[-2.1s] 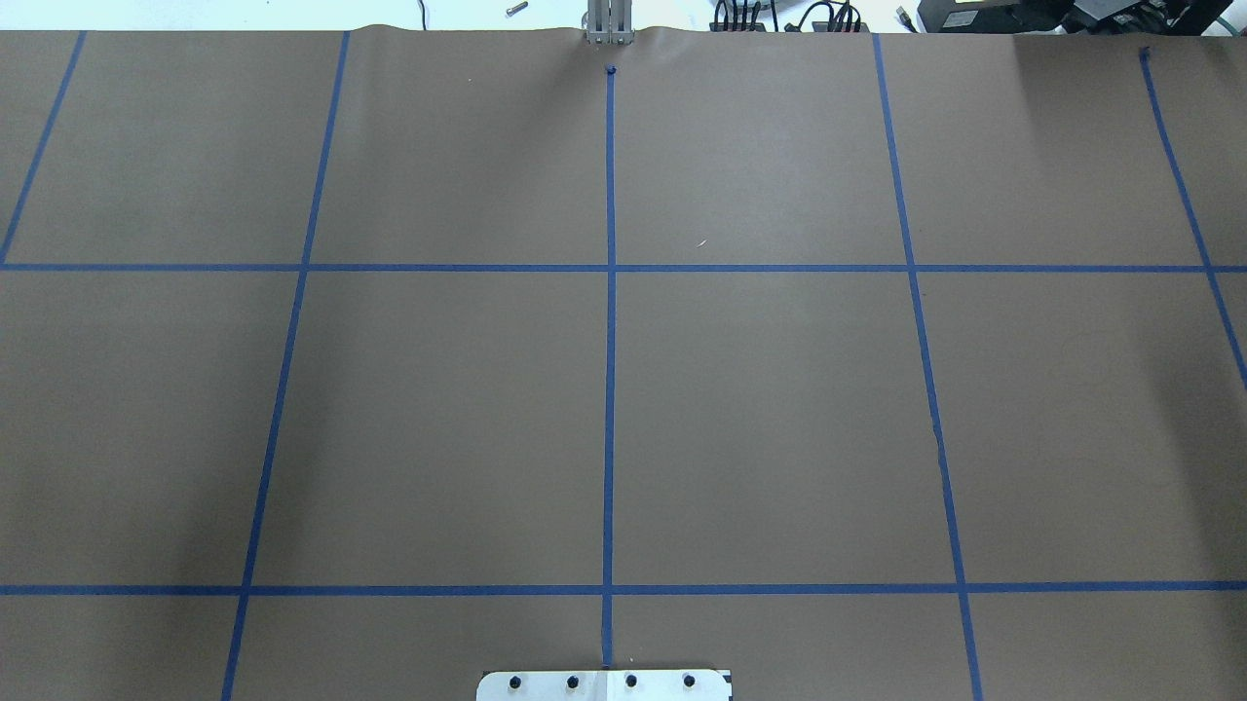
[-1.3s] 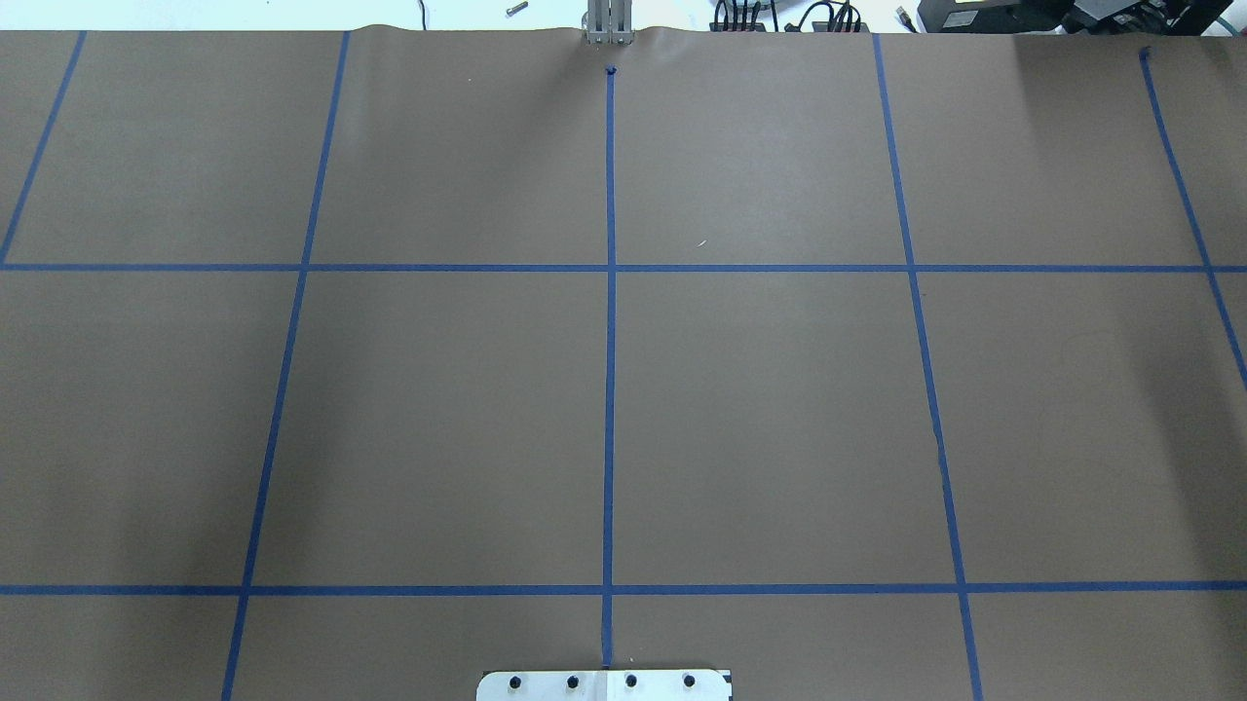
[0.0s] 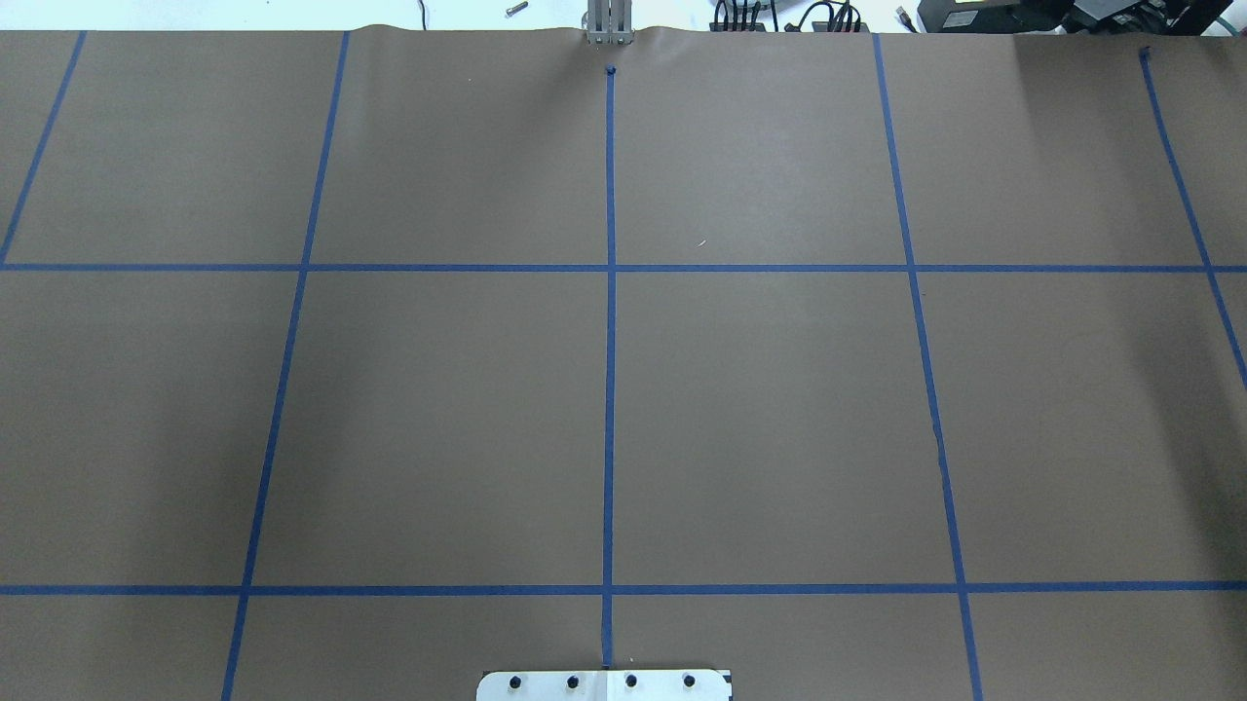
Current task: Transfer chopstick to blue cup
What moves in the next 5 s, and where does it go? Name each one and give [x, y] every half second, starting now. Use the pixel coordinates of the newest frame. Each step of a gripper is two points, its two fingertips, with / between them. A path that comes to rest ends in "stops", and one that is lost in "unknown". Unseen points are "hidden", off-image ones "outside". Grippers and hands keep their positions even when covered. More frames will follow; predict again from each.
blue cup: hidden hidden hidden hidden hidden hidden hidden hidden hidden [239, 211] [484, 299]
left gripper: outside outside outside outside outside outside outside outside outside [218, 197]/[204, 207] [476, 284]/[460, 295]

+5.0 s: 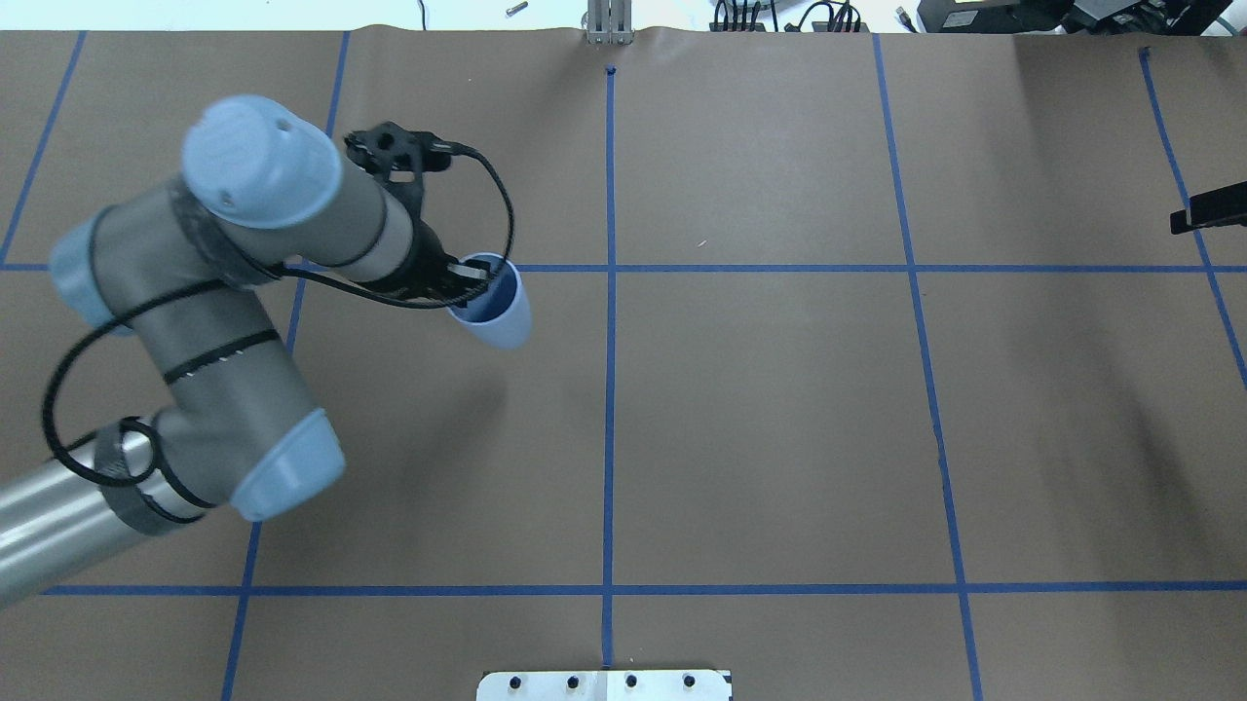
blue cup: [491, 302] [579, 356] [614, 382] stops
left gripper: [483, 286]/[468, 298] [578, 342]/[561, 350] [625, 368]/[598, 372] [638, 361]/[600, 363] [521, 270]/[491, 269] outside outside outside outside outside outside

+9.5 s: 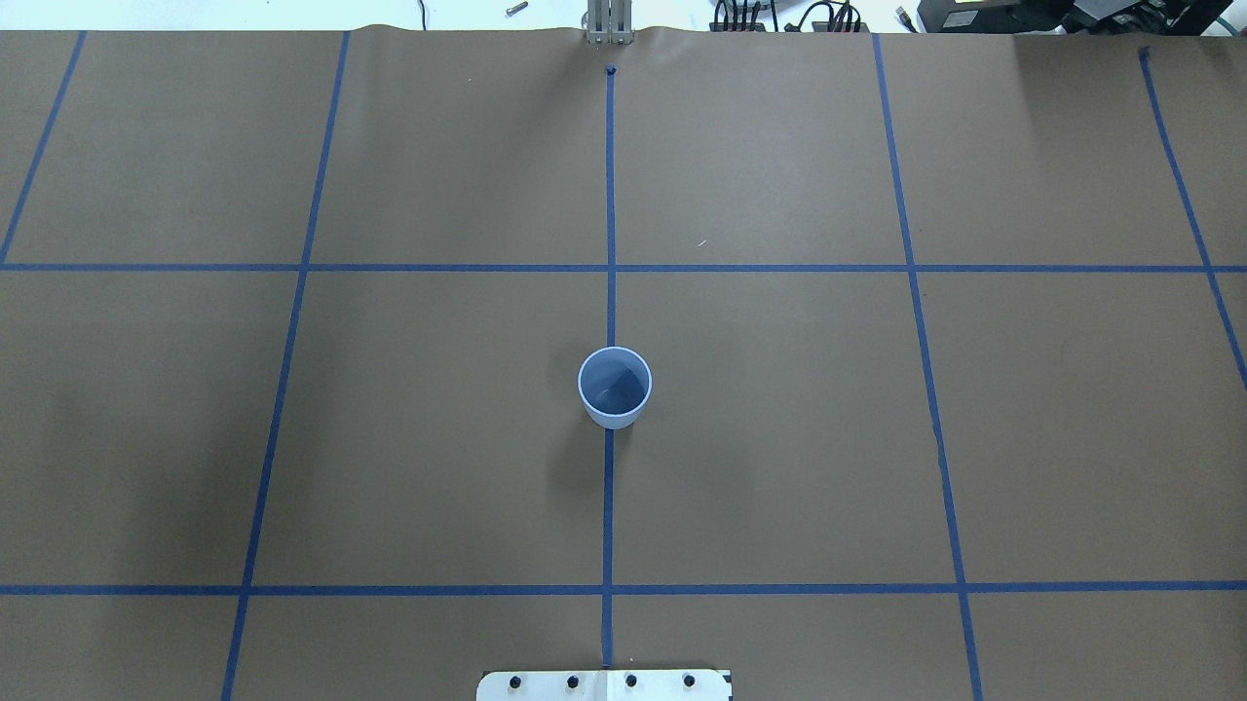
pink chopstick: hidden hidden hidden hidden [1063, 132] [836, 178] [712, 253] [660, 290] [650, 327] [638, 345] [632, 345]
right gripper: outside outside outside outside [1143, 39]/[1154, 49] [896, 91]/[910, 100] [757, 176]/[770, 184] [699, 218]/[712, 226] [678, 261]/[692, 269] [659, 280]/[674, 288] [650, 262]/[679, 275]

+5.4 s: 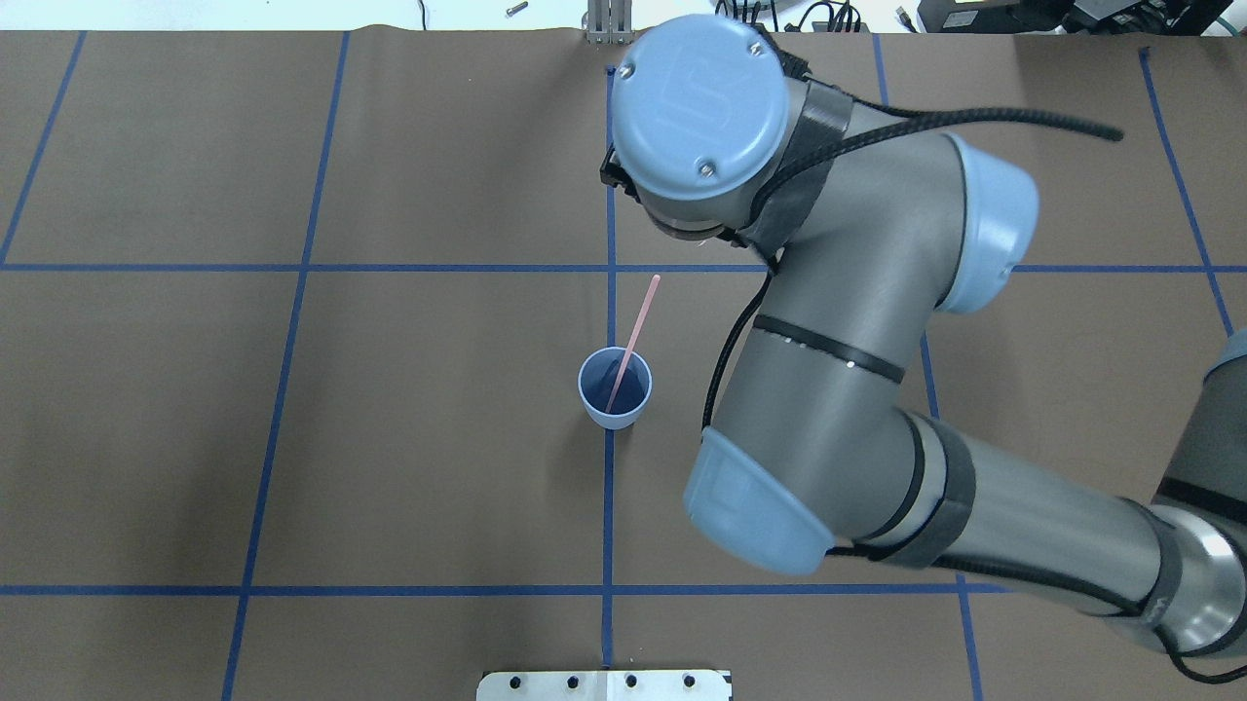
right gripper: [682, 218]/[717, 234] [906, 120]/[940, 146] [1138, 85]/[1159, 110] outside outside outside outside outside outside outside outside

